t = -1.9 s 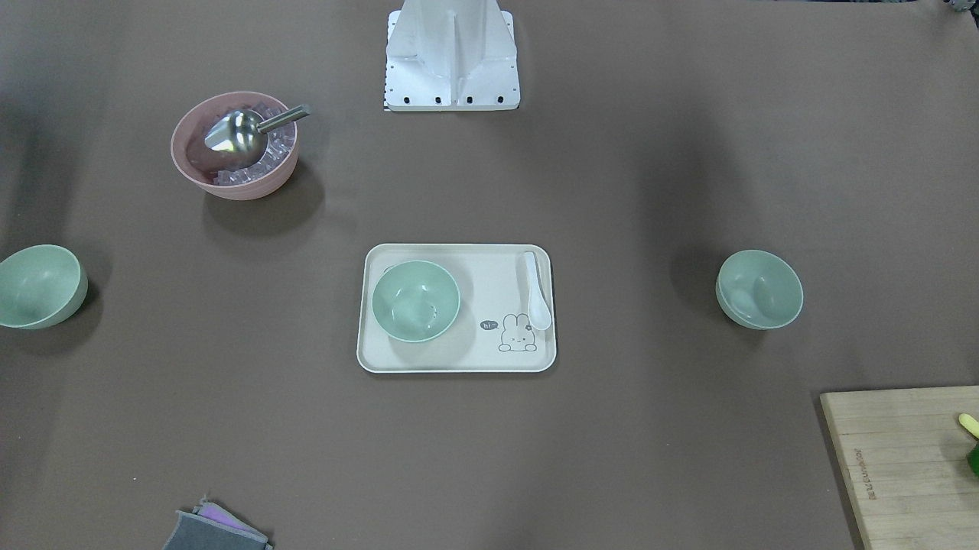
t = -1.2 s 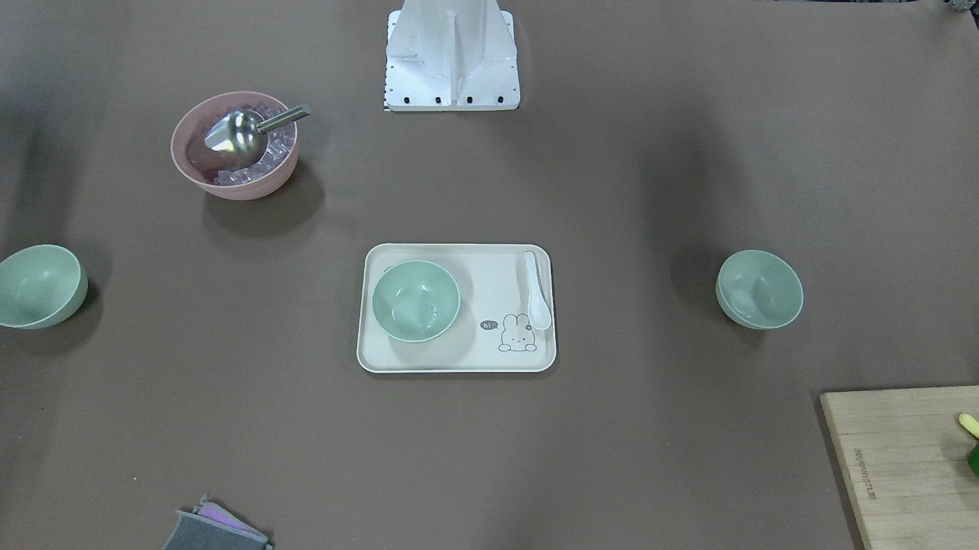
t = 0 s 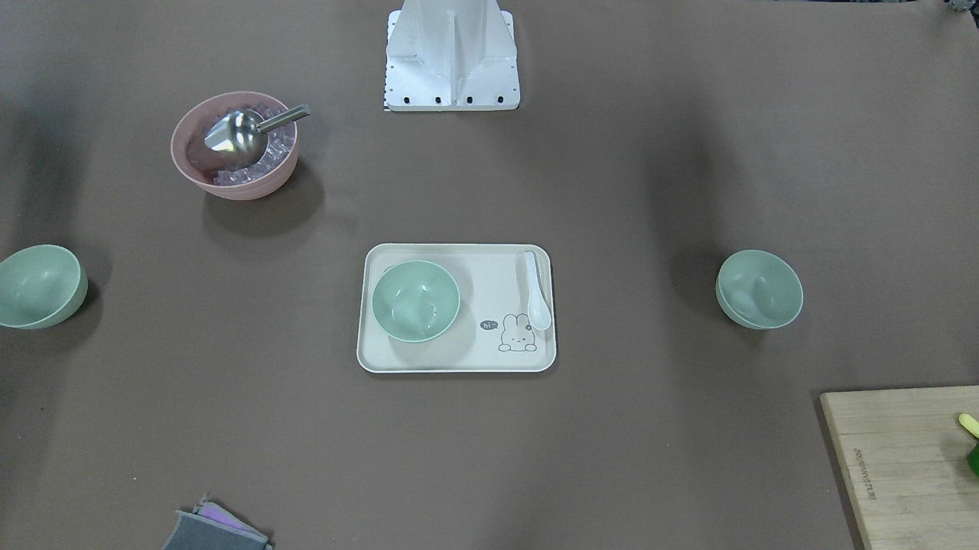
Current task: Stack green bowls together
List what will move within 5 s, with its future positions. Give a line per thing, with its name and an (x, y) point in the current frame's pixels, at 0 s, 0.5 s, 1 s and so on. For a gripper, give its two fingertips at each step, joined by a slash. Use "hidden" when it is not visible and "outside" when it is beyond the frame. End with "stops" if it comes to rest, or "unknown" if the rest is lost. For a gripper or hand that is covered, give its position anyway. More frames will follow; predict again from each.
green bowl: (759, 289) (759, 289) (759, 289) (759, 289) (759, 289) (759, 289) (758, 288) (753, 287) (691, 274) (623, 260) (557, 252)
robot's left gripper: outside outside/(973, 205) (943, 250)/(889, 250) (876, 278)/(822, 277) (849, 302)/(800, 297) (823, 299)/(785, 294) (809, 295)/(777, 290) (791, 292)/(790, 292) (774, 283)/(773, 283) (713, 269)/(711, 269) (593, 240)/(591, 240)

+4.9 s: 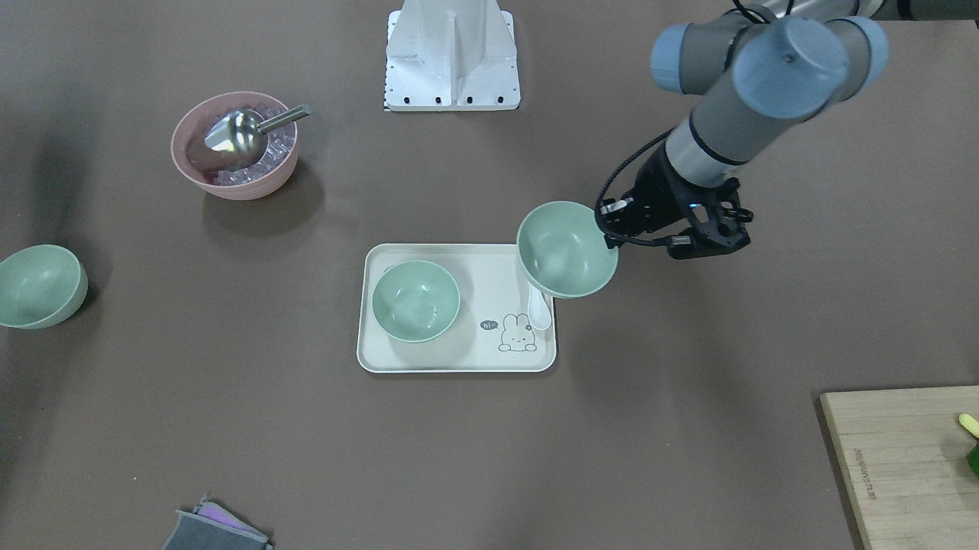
green bowl: (568, 249) (510, 264) (452, 279) (410, 292) (412, 297) stops
robot's left gripper: (614, 243)/(612, 244) (521, 225)/(519, 226) (464, 250)/(462, 250) (456, 274)/(454, 275) (456, 281)/(453, 282) stops

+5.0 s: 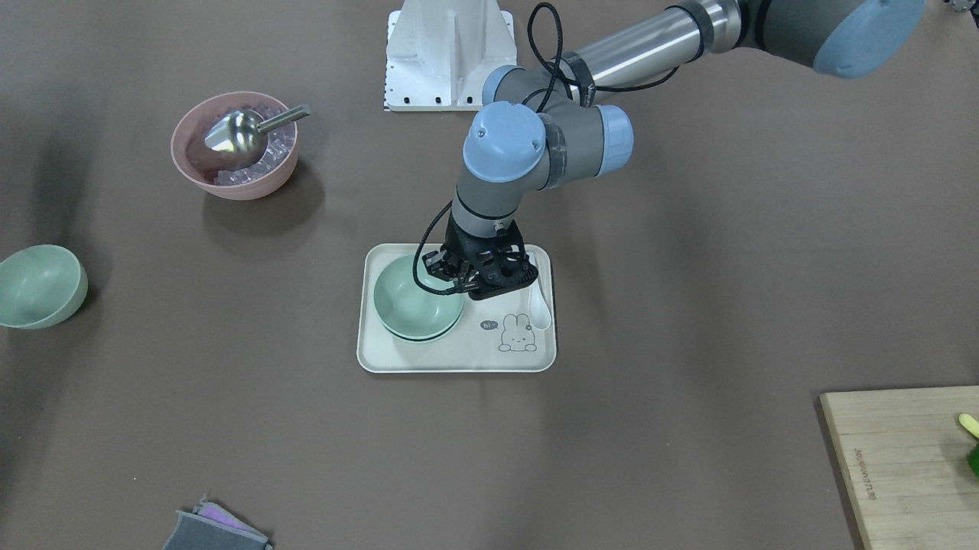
robot's left gripper: (460, 283)/(458, 283) (460, 283)/(458, 284) (461, 283)/(459, 284) (461, 283)/(459, 284) (461, 283)/(459, 284) (466, 281)/(446, 286) (483, 274)/(433, 285) (594, 265)/(542, 273) (728, 263)/(672, 264) (831, 269)/(772, 261) (856, 269)/(797, 260)

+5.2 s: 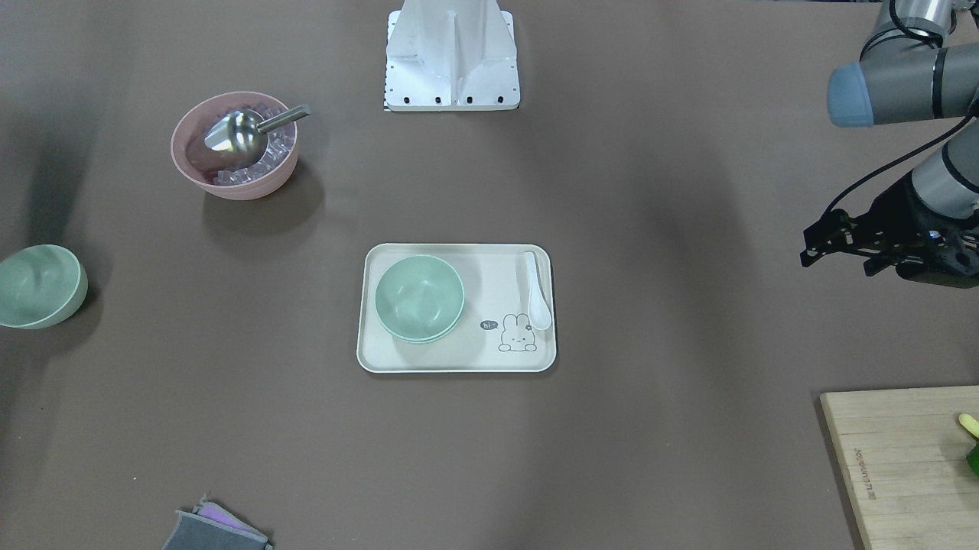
green bowl: (40, 286) (40, 286) (40, 286) (46, 290) (53, 295) (69, 305) (114, 314) (195, 299) (277, 285) (335, 280) (375, 283)
robot's left gripper: (862, 271)/(803, 262) (886, 272)/(827, 261) (887, 270)/(828, 259) (887, 269)/(828, 258) (887, 269)/(828, 258) (899, 267)/(840, 257) outside/(921, 242) outside outside stops
robot's right gripper: outside (1, 289)/outside (5, 287)/outside outside (1, 290)/outside (28, 311)/(26, 311) (59, 312)/(56, 312) (144, 293)/(141, 293) (230, 283)/(227, 283) (319, 273)/(316, 273) (371, 279)/(368, 278)

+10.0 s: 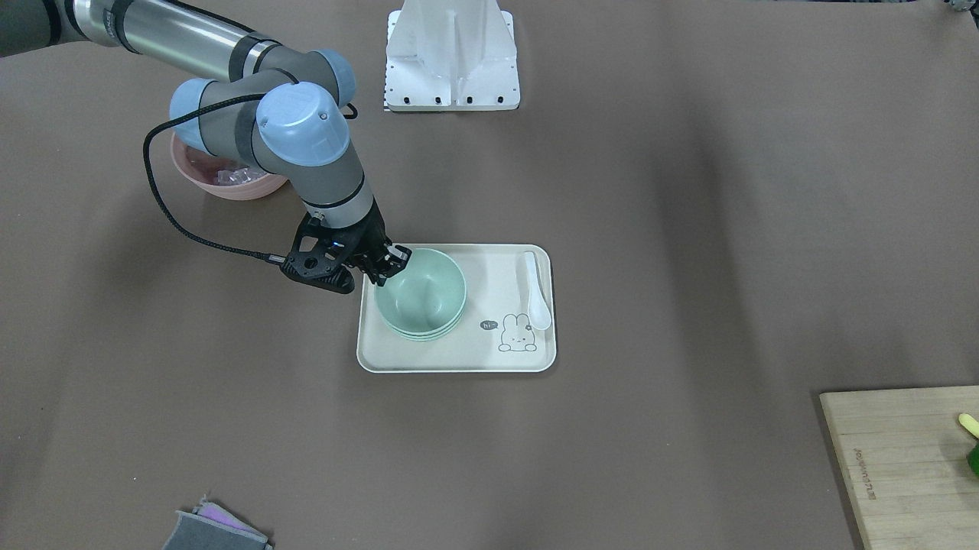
robot's right gripper: (386, 284)/(383, 283) (386, 285)/(383, 284) (386, 285)/(383, 284) (395, 289)/(378, 286) (412, 288)/(360, 280) (384, 304)/(326, 296) (200, 340)/(133, 341) outside outside outside outside

